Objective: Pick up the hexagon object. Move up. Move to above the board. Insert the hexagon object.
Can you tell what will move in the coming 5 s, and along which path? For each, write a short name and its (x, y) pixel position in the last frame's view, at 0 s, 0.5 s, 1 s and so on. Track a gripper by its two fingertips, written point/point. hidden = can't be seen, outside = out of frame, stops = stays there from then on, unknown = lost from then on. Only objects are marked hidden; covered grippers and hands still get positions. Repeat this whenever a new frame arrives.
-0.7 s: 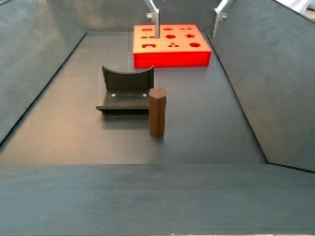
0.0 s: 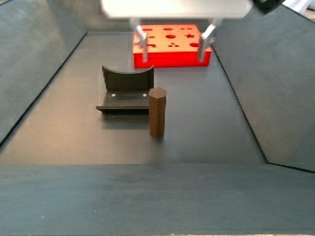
brown hexagonal peg: (157, 112) (157, 112) (157, 112) (154, 113) (152, 113) (155, 114) (152, 98) (144, 71) (131, 33) (133, 13) (149, 2)
gripper: (148, 60)/(195, 60) (129, 94)/(176, 94) (129, 114)/(173, 115) (139, 114)/(165, 115) (143, 116)/(162, 116) (145, 117)/(164, 117) (144, 100)/(165, 100) (132, 74)/(155, 73) (117, 35)/(144, 35) (115, 2)/(143, 1) outside

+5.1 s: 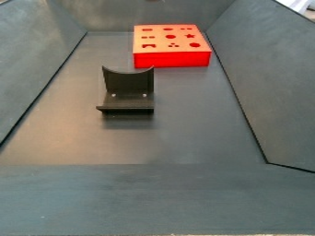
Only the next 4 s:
brown hexagonal peg: (153, 0) hidden hidden hidden hidden (196, 8) (195, 17) (196, 25) (198, 27)
gripper: outside outside outside outside outside (189, 3)/(202, 2) (189, 17)/(201, 16) (189, 28)/(201, 27) (192, 28)/(204, 27)

